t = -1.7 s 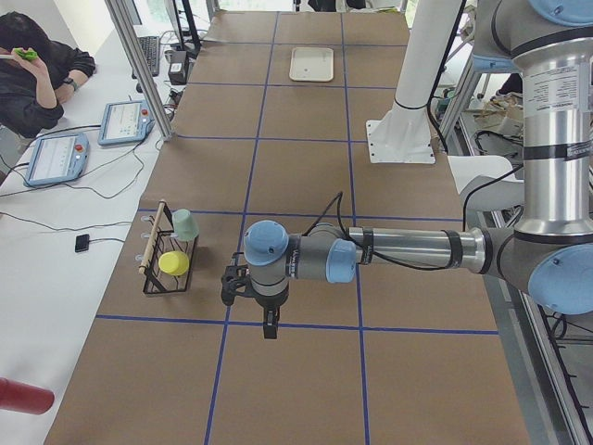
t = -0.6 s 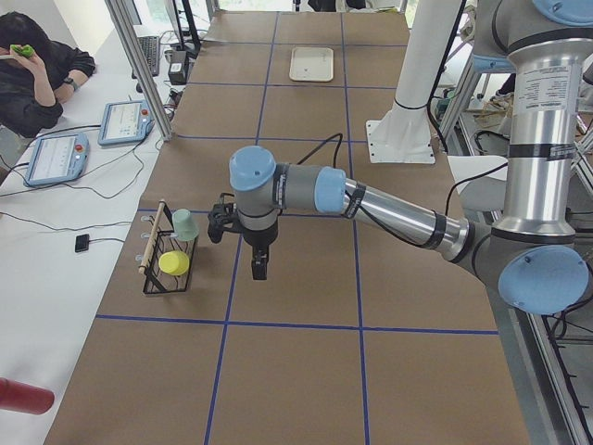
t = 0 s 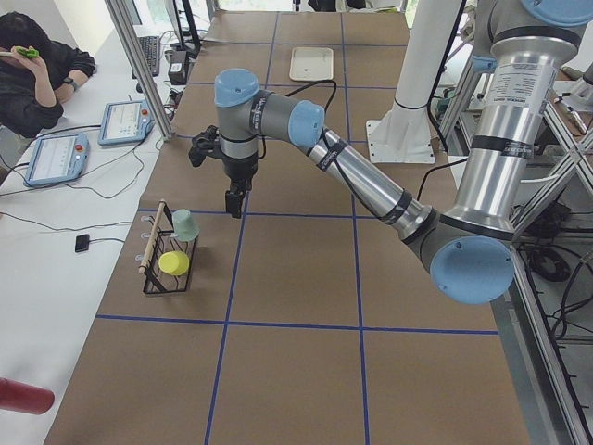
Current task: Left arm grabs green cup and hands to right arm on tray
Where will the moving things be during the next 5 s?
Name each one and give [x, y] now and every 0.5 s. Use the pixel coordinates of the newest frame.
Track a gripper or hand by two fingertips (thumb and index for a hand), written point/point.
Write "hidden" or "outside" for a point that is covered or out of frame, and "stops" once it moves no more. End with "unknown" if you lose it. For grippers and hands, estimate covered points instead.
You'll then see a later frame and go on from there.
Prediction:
seated person's left-side hand: [14, 54]/[30, 48] [11, 53]/[27, 48] [9, 52]/[24, 47] [6, 51]/[22, 46] [2, 50]/[17, 44] [5, 48]/[20, 44] [8, 47]/[23, 43] stops
robot's left gripper: [238, 218]/[247, 192] [221, 205]/[228, 180] [201, 221]/[205, 197] [195, 218]/[196, 196] [193, 227]/[194, 205] [187, 230]/[189, 209] [182, 230]/[184, 210] [180, 235]/[182, 214] [178, 233]/[180, 213] stops

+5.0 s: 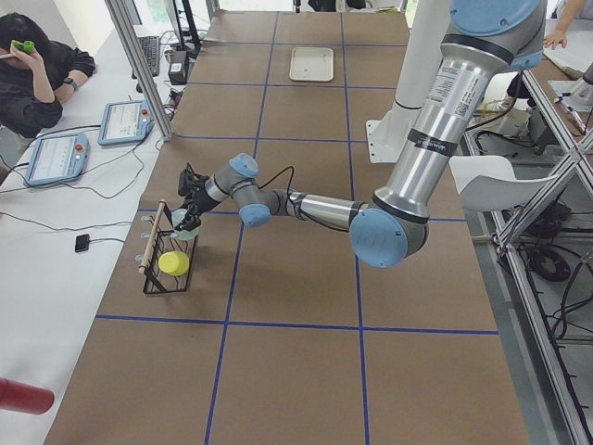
pale green cup: [184, 224] [180, 218] [176, 210] [177, 193] [178, 179] [182, 170] [197, 150] [213, 130] [233, 104] [254, 79] [270, 65]
robot's left gripper: [177, 229]/[179, 213] [173, 224]/[175, 210] [167, 218]/[170, 202] [168, 206]/[171, 190] [170, 181]/[172, 166] [173, 177]/[173, 161] [183, 173]/[180, 156] [207, 149]/[201, 131] [234, 112]/[227, 95] [255, 90]/[244, 75] [271, 76]/[257, 64]
robot's right gripper: [298, 17]/[296, 11] [298, 17]/[296, 11] [298, 17]/[296, 11] [298, 17]/[295, 10] [292, 19]/[290, 12] [271, 26]/[270, 19] [258, 30]/[260, 27] [256, 34]/[261, 38] [260, 32]/[266, 42] [273, 32]/[276, 45] [285, 32]/[284, 48]

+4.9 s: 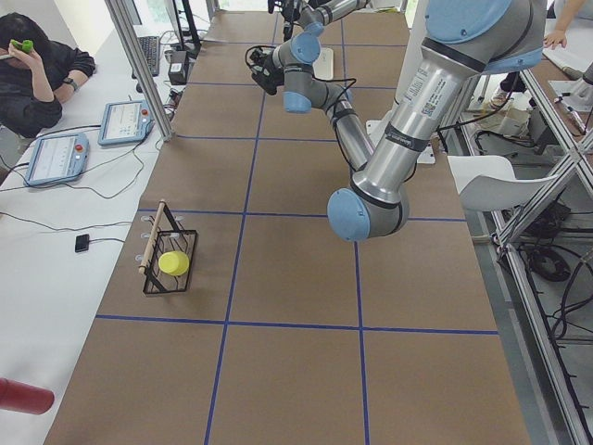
pale green cup: [267, 67] [277, 59] [286, 52] [290, 50] [292, 48] [295, 46] [298, 46] stops
seated person's right-side hand: [52, 95]/[51, 105] [52, 95]/[51, 105] [52, 95]/[51, 105] [52, 95]/[51, 105] [52, 95]/[51, 105] [52, 95]/[51, 105] [51, 95]/[50, 105] [50, 95]/[49, 105] [36, 92]/[33, 97] [13, 85]/[6, 84] [8, 83]/[1, 83]
robot's left gripper: [267, 79]/[254, 66] [279, 72]/[265, 61] [284, 66]/[268, 58] [289, 64]/[273, 56] [297, 62]/[281, 56] [300, 63]/[284, 56] [304, 64]/[288, 57] stops
robot's right gripper: [282, 32]/[282, 47] [288, 32]/[286, 50] [292, 35]/[289, 54] [291, 34]/[288, 53] [291, 37]/[289, 56] [293, 40]/[291, 58] [293, 42]/[291, 59] [294, 46]/[292, 61] [295, 48]/[293, 61] stops

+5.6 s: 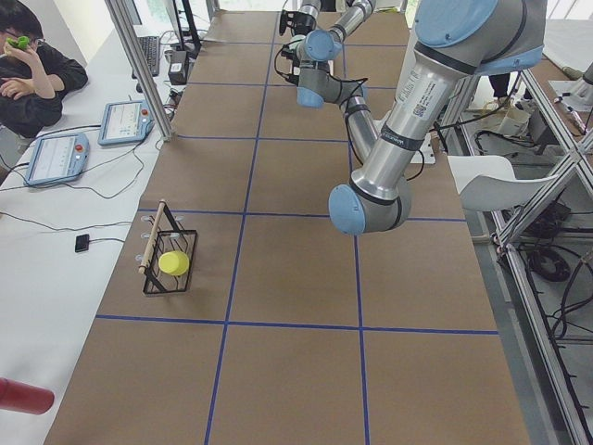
pale green cup: [300, 46] [299, 47] [298, 47] [286, 48] [274, 49] [265, 50] [278, 50] [292, 49] [302, 53] [310, 57] [311, 57]
seated person's right-side hand: [7, 81]/[0, 83] [8, 80]/[1, 83] [8, 79]/[2, 83] [8, 79]/[2, 83] [8, 80]/[3, 84] [9, 81]/[3, 85] [10, 85]/[6, 91] [12, 89]/[8, 97] [9, 85]/[4, 91] [6, 80]/[0, 85] [6, 80]/[0, 85]
robot's left gripper: [304, 64]/[289, 58] [307, 66]/[286, 57] [308, 66]/[285, 57] [307, 67]/[284, 58] [303, 69]/[281, 58] [286, 80]/[269, 60] [263, 97]/[252, 72] [247, 110]/[238, 85] [240, 117]/[232, 92] stops
robot's right gripper: [293, 53]/[293, 57] [293, 55]/[293, 56] [292, 55]/[292, 56] [280, 50]/[280, 51] [265, 48]/[265, 49] [259, 48]/[259, 48] [267, 44]/[267, 43] [288, 47]/[288, 46] [303, 53]/[303, 53] [308, 55]/[308, 54] [308, 55]/[308, 55]

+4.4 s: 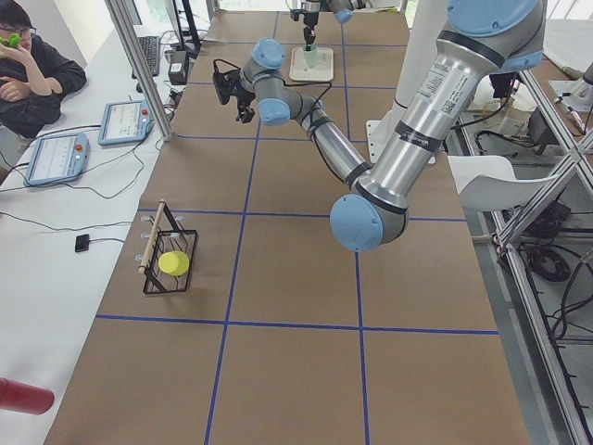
seated person's right-side hand: [6, 80]/[0, 85] [6, 80]/[0, 85] [6, 80]/[0, 85] [6, 80]/[0, 85] [7, 81]/[1, 86] [8, 82]/[3, 87] [10, 84]/[6, 90] [16, 90]/[12, 95] [19, 95]/[15, 100] [22, 95]/[17, 101] [24, 96]/[19, 102]
robot's left gripper: [238, 120]/[230, 95] [238, 120]/[230, 95] [234, 120]/[226, 95] [214, 140]/[210, 115] [203, 182]/[207, 158] [209, 230]/[220, 205] [232, 281]/[244, 253] [251, 306]/[261, 276] [274, 317]/[280, 285] [285, 318]/[289, 285] [283, 326]/[287, 293]
robot's right gripper: [308, 55]/[307, 54] [308, 55]/[308, 55] [309, 54]/[306, 50] [308, 43]/[304, 36] [305, 24]/[299, 16] [308, 12]/[303, 6] [304, 9]/[300, 2] [306, 8]/outside [308, 12]/[306, 6] stops

